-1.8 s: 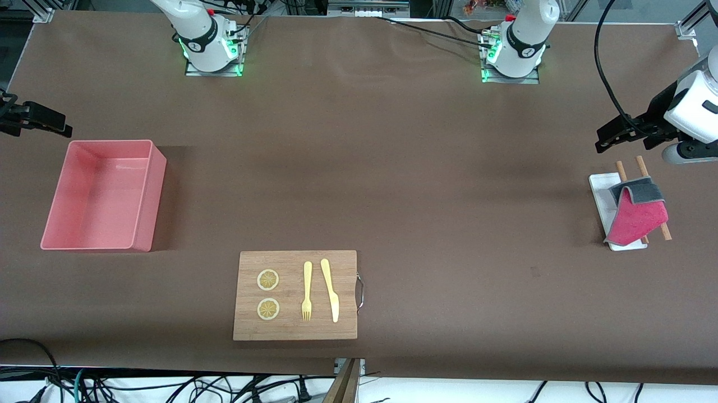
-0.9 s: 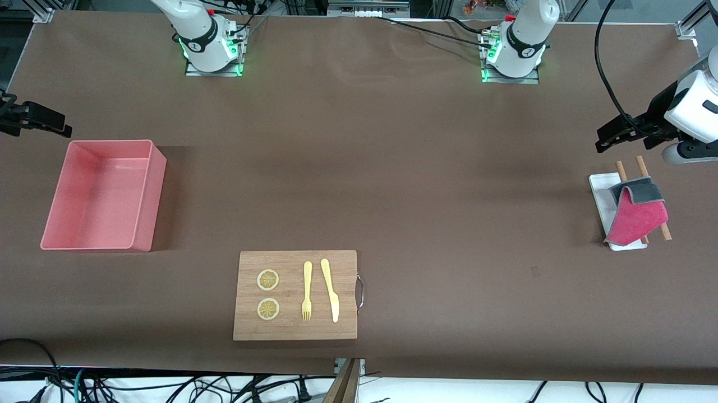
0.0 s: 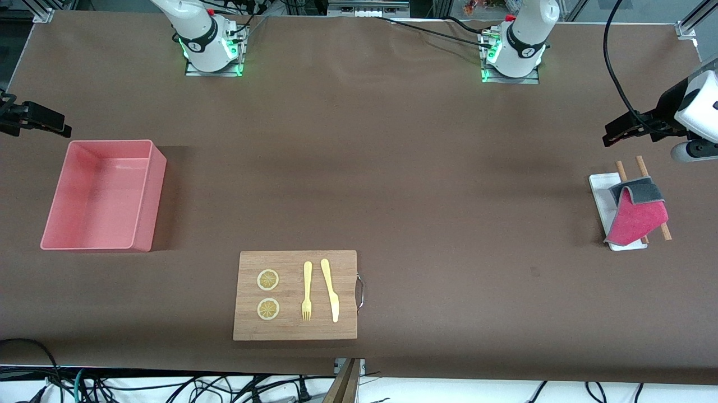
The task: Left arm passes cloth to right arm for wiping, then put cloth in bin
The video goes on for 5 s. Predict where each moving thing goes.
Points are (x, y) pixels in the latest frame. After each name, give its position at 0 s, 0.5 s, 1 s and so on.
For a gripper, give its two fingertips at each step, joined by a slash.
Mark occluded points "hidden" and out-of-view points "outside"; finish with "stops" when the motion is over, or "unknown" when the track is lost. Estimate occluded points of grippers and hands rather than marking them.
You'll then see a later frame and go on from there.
robot's left gripper: (606, 142)/(650, 137) (616, 154)/(657, 147) (627, 198)/(666, 188) (625, 198)/(659, 187) (625, 198)/(659, 188) (629, 195)/(650, 189) (635, 193)/(642, 191) (637, 192)/(641, 191) (626, 196)/(655, 190) (625, 196)/(656, 189) (644, 188)/(651, 187)

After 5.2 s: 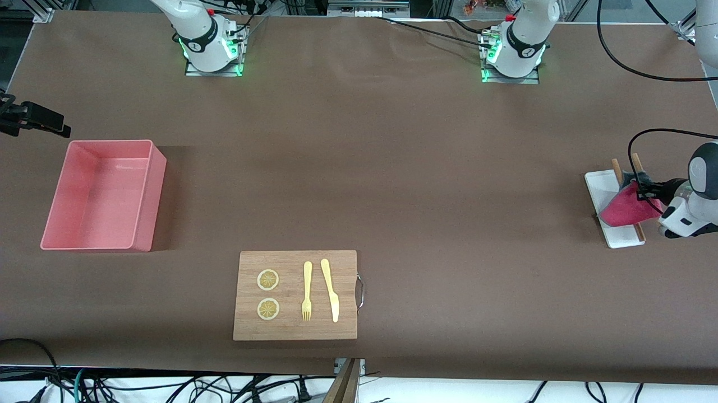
pink and grey cloth: (630, 204) (629, 202) (628, 200) (627, 199) (627, 198) (629, 196) (635, 196) (614, 196) (520, 188) (399, 172) (317, 176)
robot's left gripper: (641, 187)/(649, 185) (638, 183)/(648, 181) (635, 183)/(653, 179) (634, 180)/(657, 176) (642, 177)/(650, 176) (648, 176)/(650, 176) (656, 178)/(658, 178) (654, 174)/(655, 174) (536, 164)/(537, 164) (400, 139)/(401, 139) (309, 150)/(310, 149)
robot's right gripper: (19, 132)/(67, 133) (19, 132)/(67, 133) (19, 132)/(67, 133) (19, 132)/(67, 133) (20, 132)/(67, 133) (20, 132)/(67, 133) (20, 132)/(67, 133) (20, 132)/(67, 133) (37, 140)/(83, 140) (83, 166)/(124, 164) (152, 184)/(184, 190)

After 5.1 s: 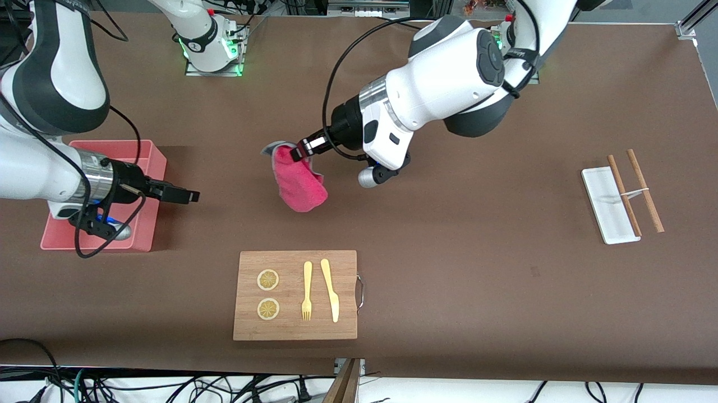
pink and grey cloth: (296, 179) (276, 181) (275, 182) (277, 184) (278, 183) (280, 184) (295, 207) (304, 219) (306, 220) (303, 206) (300, 182)
robot's left gripper: (295, 154)/(296, 154) (269, 158)/(270, 157) (270, 160)/(271, 159) (271, 162)/(272, 161) (271, 162)/(272, 162) (273, 165)/(274, 164) (279, 179)/(288, 172) (319, 197)/(344, 175) (439, 206)/(465, 190) (498, 146)/(533, 139) (566, 125)/(607, 117)
robot's right gripper: (166, 186)/(195, 196) (205, 187)/(224, 208) (224, 183)/(237, 211) (253, 185)/(265, 216) (270, 188)/(279, 209) (276, 198)/(277, 199) (277, 199)/(277, 199) (288, 198)/(289, 198) (294, 189)/(295, 190) (292, 166)/(293, 167) (288, 146)/(289, 147)

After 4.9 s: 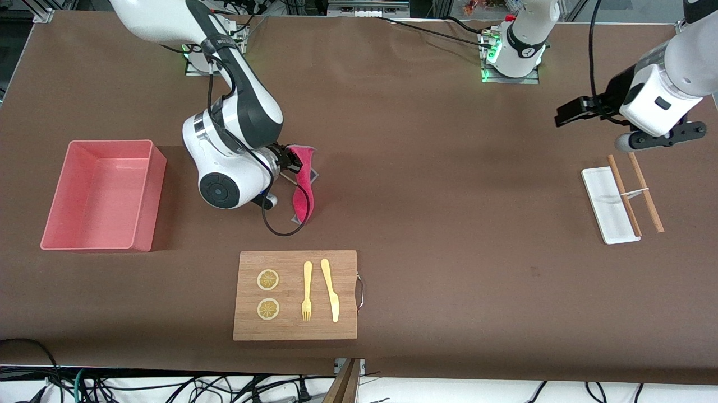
pink and grey cloth: (302, 181) (288, 183) (272, 184) (231, 185) (206, 190) (230, 187) (269, 183) (312, 184) (306, 176) (266, 177) (226, 181)
robot's left gripper: (557, 122)/(597, 116) (593, 143)/(634, 137) (591, 144)/(632, 138) (575, 141)/(617, 138) (580, 141)/(621, 138) (579, 141)/(621, 138) (590, 140)/(633, 136) (589, 137)/(632, 132) stops
robot's right gripper: (289, 148)/(290, 148) (271, 150)/(272, 150) (223, 168)/(223, 169) (173, 174)/(173, 174) (150, 187)/(150, 187) (205, 187)/(205, 187) (268, 187)/(269, 187) (316, 174)/(317, 175) (298, 159)/(299, 159) (236, 172)/(237, 173) (196, 179)/(197, 180)

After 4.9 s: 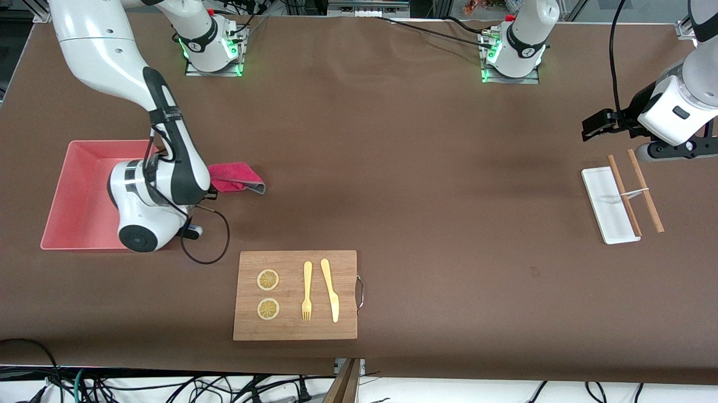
pink and grey cloth: (233, 178) (208, 188) (178, 187) (132, 173) (86, 157) (104, 180) (111, 185) (117, 187) stops
robot's right gripper: (203, 178)/(203, 178) (176, 180)/(177, 181) (137, 168)/(138, 168) (57, 144)/(57, 144) (14, 133)/(15, 133) (46, 153)/(47, 153) (76, 172)/(77, 172) (96, 183)/(102, 182) (79, 193)/(106, 191) (55, 192)/(89, 186) (20, 157)/(63, 144)

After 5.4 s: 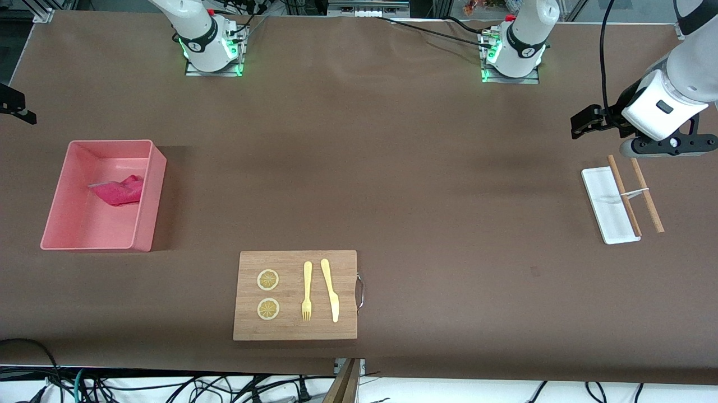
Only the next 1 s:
robot's right gripper: outside/(33, 121) (27, 120)/(73, 117) (47, 110)/(92, 113)

